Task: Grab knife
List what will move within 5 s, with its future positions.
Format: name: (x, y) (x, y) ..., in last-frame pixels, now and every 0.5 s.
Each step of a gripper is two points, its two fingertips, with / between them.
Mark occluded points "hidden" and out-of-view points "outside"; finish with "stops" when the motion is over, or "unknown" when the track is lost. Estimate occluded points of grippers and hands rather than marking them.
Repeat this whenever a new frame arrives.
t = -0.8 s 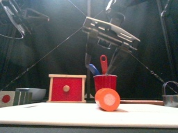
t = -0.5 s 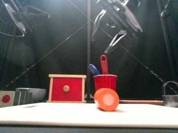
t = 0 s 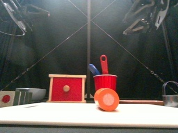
left gripper: (49, 13)/(49, 15) (55, 24)/(54, 26) (55, 26)/(54, 28) (55, 27)/(55, 29) (55, 27)/(55, 29) (55, 30)/(54, 32) (54, 32)/(53, 34) (53, 34)/(53, 35) (53, 36)/(52, 37) stops
right gripper: (124, 21)/(124, 33) (127, 27)/(127, 29) (126, 29)/(126, 30) (124, 31)/(125, 32) (118, 35)/(119, 37) (106, 31)/(110, 42) (103, 39)/(107, 47) (101, 49)/(106, 53) (102, 63)/(108, 63) (105, 68)/(107, 66) (105, 66)/(107, 65)

